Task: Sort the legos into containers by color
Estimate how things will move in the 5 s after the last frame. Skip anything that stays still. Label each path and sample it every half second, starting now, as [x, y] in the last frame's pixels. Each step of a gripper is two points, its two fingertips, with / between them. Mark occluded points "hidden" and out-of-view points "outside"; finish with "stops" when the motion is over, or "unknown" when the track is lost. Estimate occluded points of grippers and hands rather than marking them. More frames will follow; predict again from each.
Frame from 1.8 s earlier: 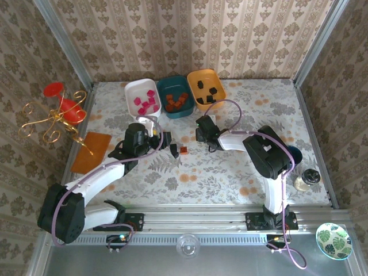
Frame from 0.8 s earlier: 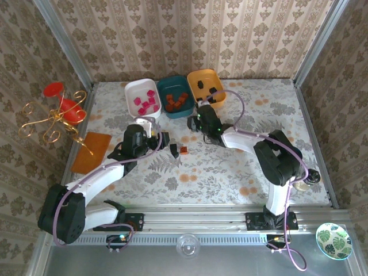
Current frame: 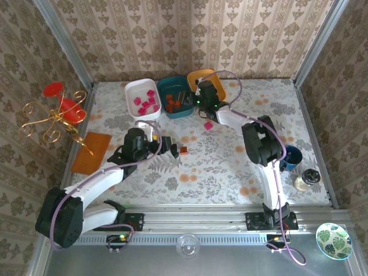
orange lego: [183, 151] [183, 151] [184, 149] [184, 148] hidden hidden hidden hidden hidden [178, 89] [178, 89]
black lego: [174, 151] hidden hidden hidden hidden hidden hidden [167, 135] stops
robot's left gripper: [157, 137]/[170, 138] [182, 149]/[191, 152] [184, 156]/[192, 158] [181, 150]/[189, 152] [179, 147]/[188, 149] [179, 144]/[187, 147] [175, 139]/[181, 140] [169, 99]/[175, 99] [168, 87]/[177, 88] [158, 103]/[171, 104] [152, 128]/[165, 128]
robot's right gripper: [181, 96]/[191, 98] [209, 111]/[221, 113] [218, 117]/[231, 120] [219, 121]/[232, 123] [220, 120]/[233, 122] [220, 121]/[233, 124] [220, 123]/[233, 125] [199, 136]/[212, 134] [203, 138]/[218, 137] [203, 125]/[217, 127] [202, 125]/[213, 127]

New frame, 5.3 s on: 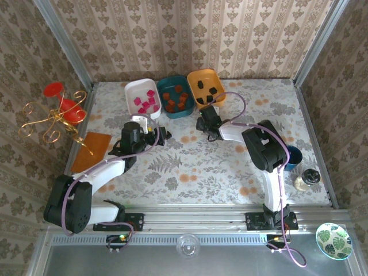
robot's left gripper: [151, 128]/[164, 128] [149, 129]/[162, 128] [131, 129]/[145, 125] [125, 130]/[138, 126] [130, 135]/[143, 131] [149, 142]/[163, 143] [155, 141]/[167, 143] [158, 140]/[165, 141] [161, 130]/[167, 131] [185, 100]/[190, 101] [199, 87]/[205, 88]
robot's right gripper: [201, 123]/[210, 125] [200, 123]/[206, 124] [170, 107]/[175, 107] [151, 97]/[155, 98] [147, 100]/[157, 101] [179, 104]/[190, 105] [202, 123]/[214, 124] [204, 128]/[216, 128] [207, 132]/[220, 132] [218, 137]/[232, 137] [226, 136]/[241, 136]

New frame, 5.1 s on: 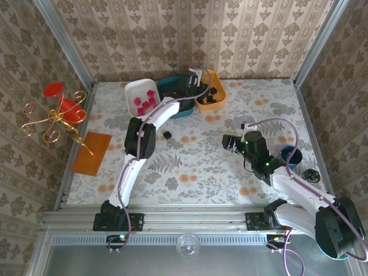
black lego: [167, 135] [167, 135] hidden hidden hidden hidden hidden hidden hidden [212, 96] [212, 96]
robot's left gripper: [201, 87]/[208, 87] [191, 97]/[203, 100] [162, 130]/[175, 133] [163, 126]/[176, 130] [165, 129]/[177, 133] [171, 136]/[178, 139] [179, 130]/[184, 132] [199, 96]/[204, 98] [197, 86]/[208, 89] [171, 109]/[185, 113] [124, 133]/[144, 133]
robot's right gripper: [226, 135]/[242, 136] [226, 135]/[241, 135] [218, 139]/[233, 138] [218, 139]/[232, 138] [218, 140]/[232, 139] [218, 140]/[232, 140] [219, 140]/[233, 139] [221, 137]/[236, 136] [222, 136]/[237, 136] [223, 135]/[238, 134] [242, 132]/[264, 133]

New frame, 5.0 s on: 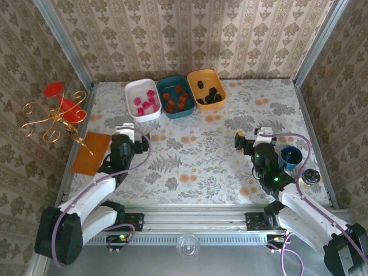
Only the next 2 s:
robot's left gripper: [125, 133]/[145, 133] [104, 137]/[124, 133] [104, 135]/[124, 133] [109, 135]/[129, 133] [111, 131]/[131, 131]
robot's right gripper: [241, 132]/[264, 133] [252, 134]/[274, 137] [252, 133]/[273, 135] [247, 130]/[267, 130] [247, 129]/[267, 130]

